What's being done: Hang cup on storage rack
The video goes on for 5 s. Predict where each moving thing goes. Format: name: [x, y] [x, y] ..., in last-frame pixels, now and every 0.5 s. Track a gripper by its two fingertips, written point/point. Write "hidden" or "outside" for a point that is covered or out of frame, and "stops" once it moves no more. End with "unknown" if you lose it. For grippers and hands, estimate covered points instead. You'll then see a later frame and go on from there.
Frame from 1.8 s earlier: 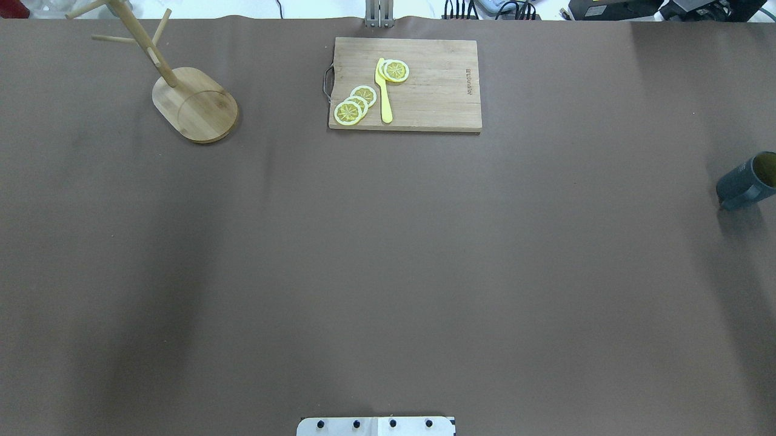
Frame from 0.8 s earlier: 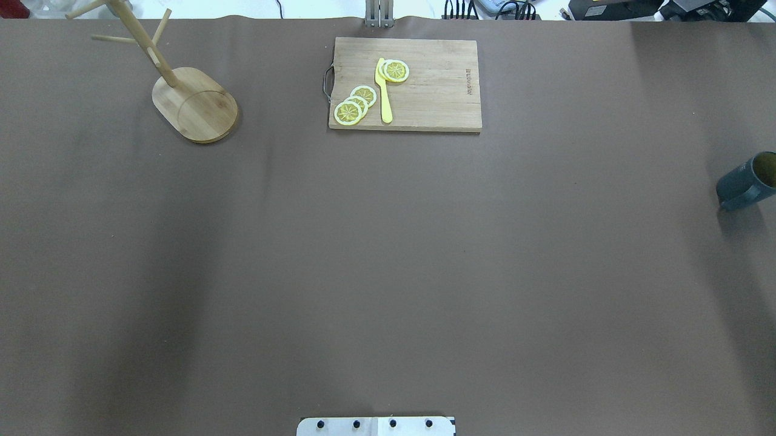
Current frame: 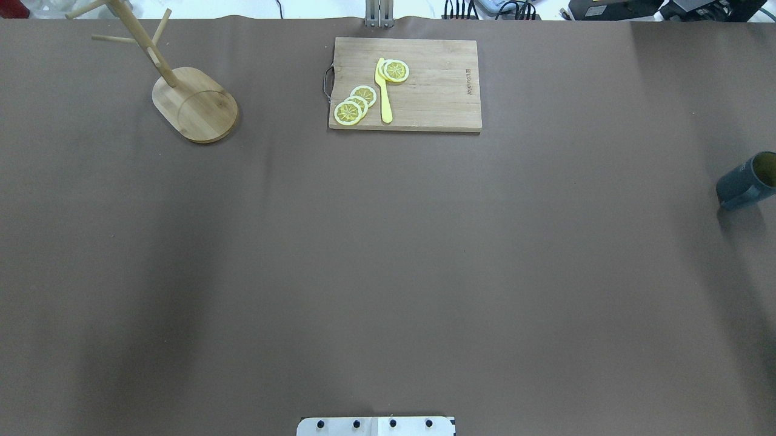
robot's right gripper: outside outside outside outside outside outside outside outside [772, 158]/outside [770, 166]/outside outside

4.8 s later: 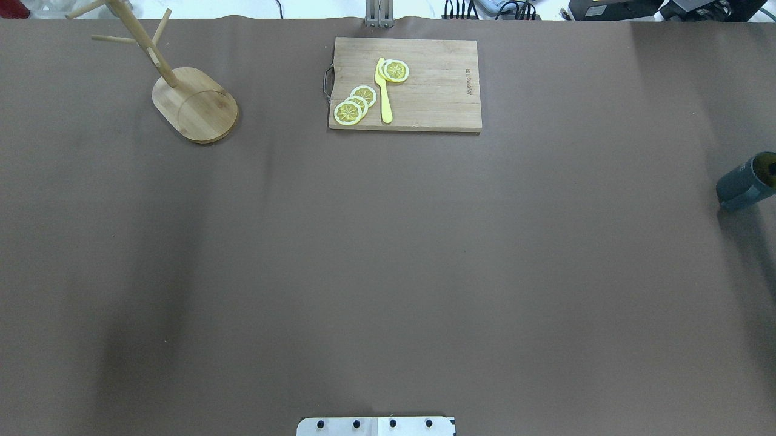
blue cup: [749, 180] [746, 174] [743, 168] [727, 158] [709, 147] [690, 135] [640, 131] [583, 129] [521, 133] [478, 145] [441, 158]
robot's right gripper: [775, 170]/outside outside outside [767, 143]/[769, 143] [752, 136]/[753, 136] [723, 130]/[725, 131] [677, 124]/[679, 125] [620, 125]/[621, 126] [552, 133]/[554, 134] [499, 148]/[500, 149] [463, 165]/[465, 166]

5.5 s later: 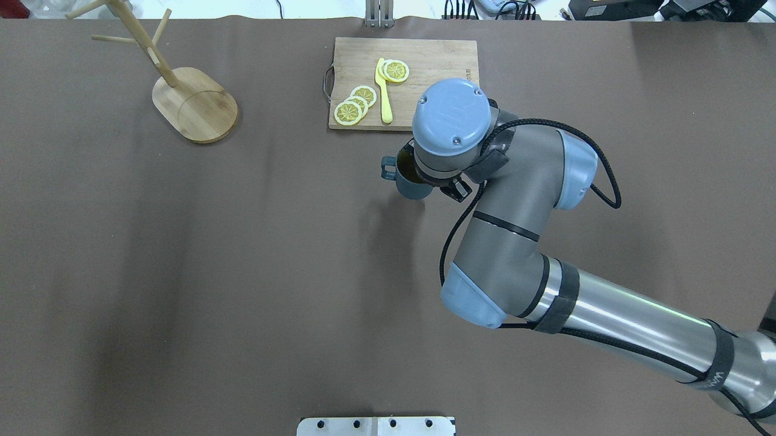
blue cup: [415, 170] [381, 185] [361, 205] hidden [355, 217] stops
robot's left gripper: outside outside outside outside outside outside outside outside outside outside [17, 110]/[43, 140]
robot's right gripper: [434, 179]/[436, 180] [396, 193]/[397, 194] [373, 220]/[374, 222] [361, 222]/[364, 227] [349, 187]/[374, 222] [388, 152]/[427, 183] [467, 121]/[514, 140] [564, 111]/[614, 116] [673, 115]/[725, 111] outside outside

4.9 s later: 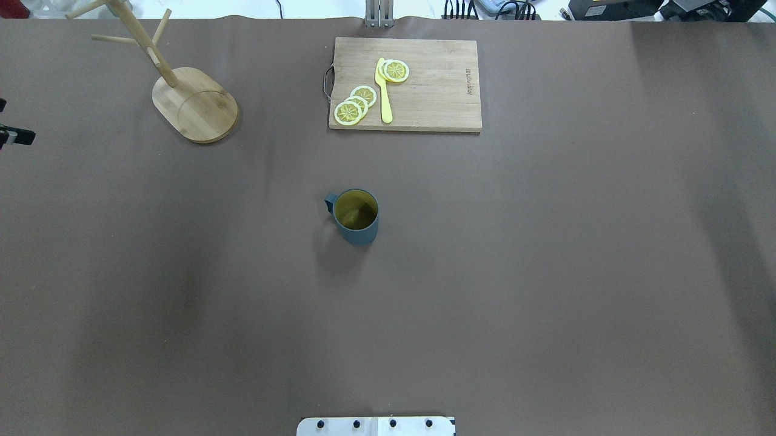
robot's left gripper: [6, 109]/[32, 139] [69, 114]/[96, 142] [121, 107]/[152, 138] [194, 141]/[228, 166] [243, 180]/[277, 204] [282, 196]/[312, 217] [301, 198]/[328, 216] [310, 201]/[331, 216] [317, 202]/[336, 215] [324, 203]/[338, 213] [329, 204]/[339, 212]

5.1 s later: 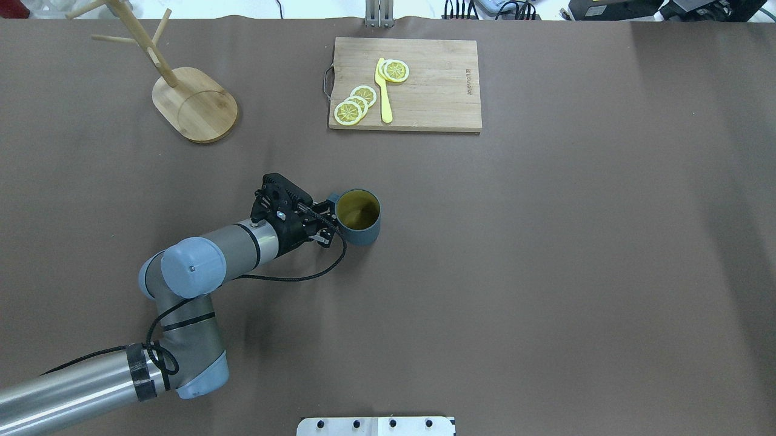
blue cup: [358, 217] [359, 216] [359, 215] [360, 210] [365, 192] [372, 176] [379, 150] [369, 121] [349, 90] [333, 68] hidden
robot's left gripper: [329, 204]/[339, 211] [332, 203]/[341, 210] [333, 203]/[340, 208] [337, 203]/[339, 204] [344, 186]/[345, 186] [355, 179]/[357, 179] [365, 172]/[366, 171] [364, 153]/[365, 152] [350, 119]/[351, 117] [336, 104]/[337, 101] [278, 55]/[278, 53]

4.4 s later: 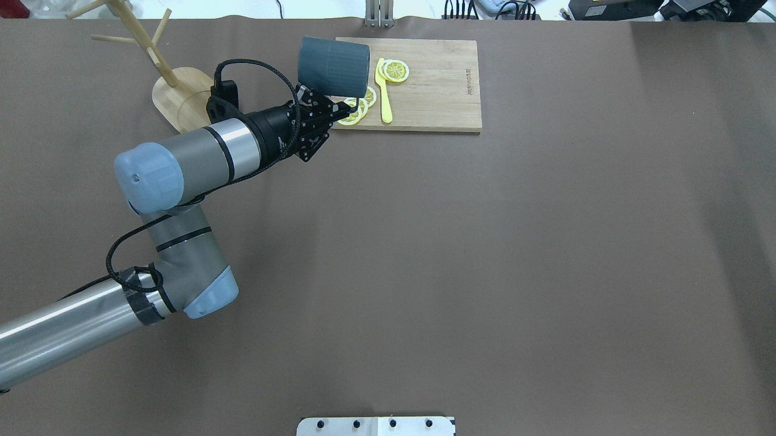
blue cup: [333, 68] hidden hidden hidden hidden hidden [158, 4] [151, 7] [148, 10] [153, 11] [157, 11]
robot's left gripper: [342, 108]/[342, 105] [295, 71]/[294, 69] [244, 19]/[243, 16] [232, 8]/[230, 6] [219, 4]/[218, 2] [203, 9]/[202, 7] [191, 22]/[190, 19] [185, 31]/[184, 28] [184, 34]/[183, 32] [186, 38]/[184, 34] [197, 57]/[181, 26]

